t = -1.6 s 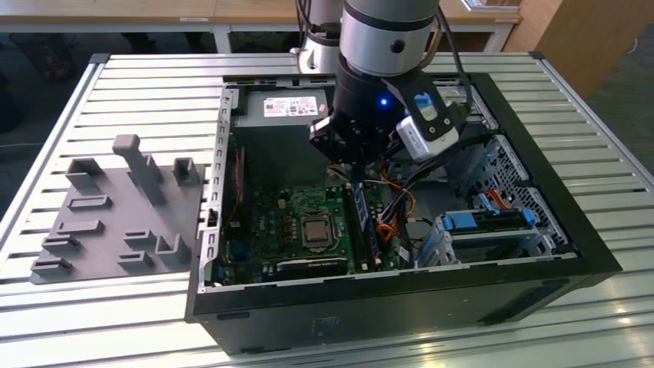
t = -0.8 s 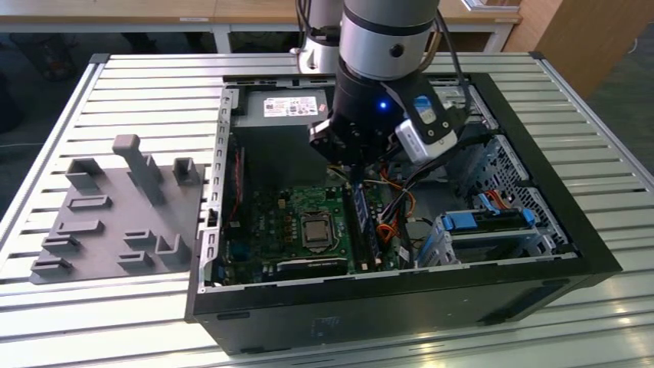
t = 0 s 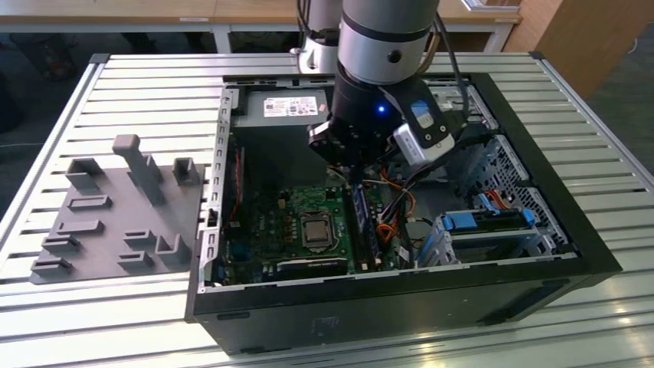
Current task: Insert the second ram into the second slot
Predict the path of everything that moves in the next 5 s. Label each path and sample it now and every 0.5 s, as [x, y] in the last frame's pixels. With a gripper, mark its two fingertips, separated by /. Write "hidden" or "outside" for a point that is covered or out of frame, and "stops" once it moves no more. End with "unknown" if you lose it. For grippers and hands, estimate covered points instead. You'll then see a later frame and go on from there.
RAM stick: [359, 203] [358, 204] [358, 206] [357, 208] [356, 212] [355, 215] [355, 216] [355, 219] stops
gripper: [356, 189]/[354, 189] [356, 190]/[353, 190] [356, 193]/[353, 193] [356, 197]/[353, 197] [355, 201]/[353, 201] [354, 205]/[352, 205] [355, 207]/[353, 207] [355, 210]/[353, 211] stops

